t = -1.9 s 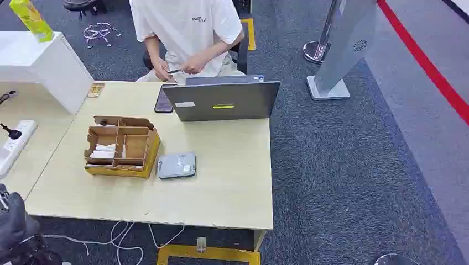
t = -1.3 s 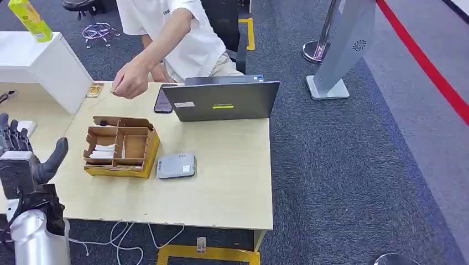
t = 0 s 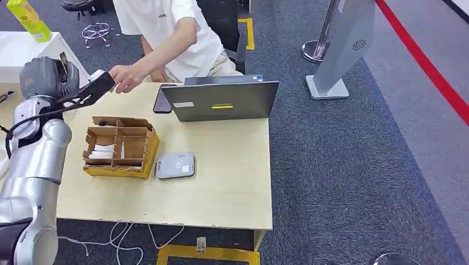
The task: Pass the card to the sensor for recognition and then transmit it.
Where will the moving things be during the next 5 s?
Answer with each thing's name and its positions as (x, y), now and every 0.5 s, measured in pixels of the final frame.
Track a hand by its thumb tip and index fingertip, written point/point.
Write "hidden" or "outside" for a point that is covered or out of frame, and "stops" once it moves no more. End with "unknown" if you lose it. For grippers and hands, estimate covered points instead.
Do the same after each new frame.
yellow printed card: (64, 64) (58, 43) (105, 57) (156, 75) (184, 90) (184, 108) (182, 128) (182, 143) (182, 159) (184, 159) (183, 150)
robot hand: (71, 64)/(62, 61) (63, 42)/(56, 39) (109, 56)/(101, 53) (159, 75)/(150, 71) (186, 92)/(178, 86) (187, 111)/(180, 105) (185, 132)/(180, 124) (184, 149)/(181, 140) (183, 165)/(182, 156) (185, 165)/(184, 156) (184, 154)/(183, 146)
human hand on the right: (109, 75)/(111, 88) (113, 63)/(111, 72) (134, 61)/(134, 70) (148, 60)/(150, 70) (146, 34)/(143, 42) outside outside outside outside outside outside

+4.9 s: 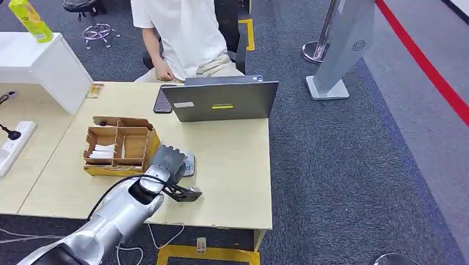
yellow printed card: (184, 159) (179, 112) (173, 84) (155, 67) (146, 66) (149, 73) (148, 75) (134, 90) (130, 95) stops
robot hand: (185, 165)/(184, 156) (182, 113)/(178, 107) (176, 84)/(170, 78) (158, 70)/(151, 61) (151, 70)/(142, 58) (154, 80)/(145, 64) (155, 106)/(156, 78) (148, 153)/(151, 110) (127, 177)/(124, 136) (117, 190)/(113, 149) (122, 190)/(116, 150)
human hand on the right: outside outside (169, 25)/(184, 45) (154, 40)/(166, 57) (145, 55)/(152, 70) (149, 63)/(151, 75) (146, 69)/(150, 79) (132, 82)/(138, 91) (134, 85)/(139, 94) stops

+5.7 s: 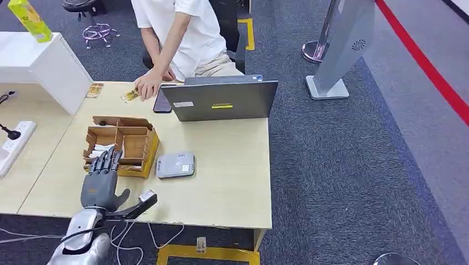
thin pale card: (123, 167) (123, 167) (123, 167) (123, 167) (123, 167) (123, 167) (125, 165) (128, 160) (128, 160) (128, 154) (126, 131)
robot hand: (128, 190)/(120, 152) (130, 179)/(121, 140) (131, 170)/(121, 131) (129, 172)/(119, 132) (127, 174)/(118, 132) (126, 172)/(118, 136) (122, 167)/(121, 155) (122, 164)/(121, 154) (123, 163)/(121, 154) (123, 158)/(121, 149) (119, 136)/(117, 129)
human hand on the right: (136, 86)/(139, 94) (135, 86)/(139, 94) (135, 86)/(139, 94) (135, 86)/(139, 94) (135, 86)/(139, 94) (135, 86)/(139, 94) (135, 86)/(139, 94) (135, 86)/(139, 94) (133, 82)/(137, 92) (155, 78)/(160, 88) (161, 76)/(162, 86)

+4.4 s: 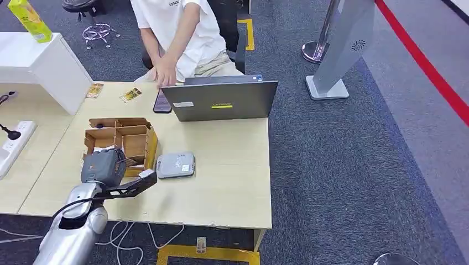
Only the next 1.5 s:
thin pale card: (128, 159) (129, 137) (115, 112) (105, 102)
robot hand: (123, 163)/(121, 153) (122, 141)/(119, 133) (108, 119)/(108, 112) (102, 108)/(102, 102)
human hand on the right: (154, 78)/(158, 89) (160, 79)/(165, 86) (162, 67)/(147, 84) (153, 63)/(130, 79)

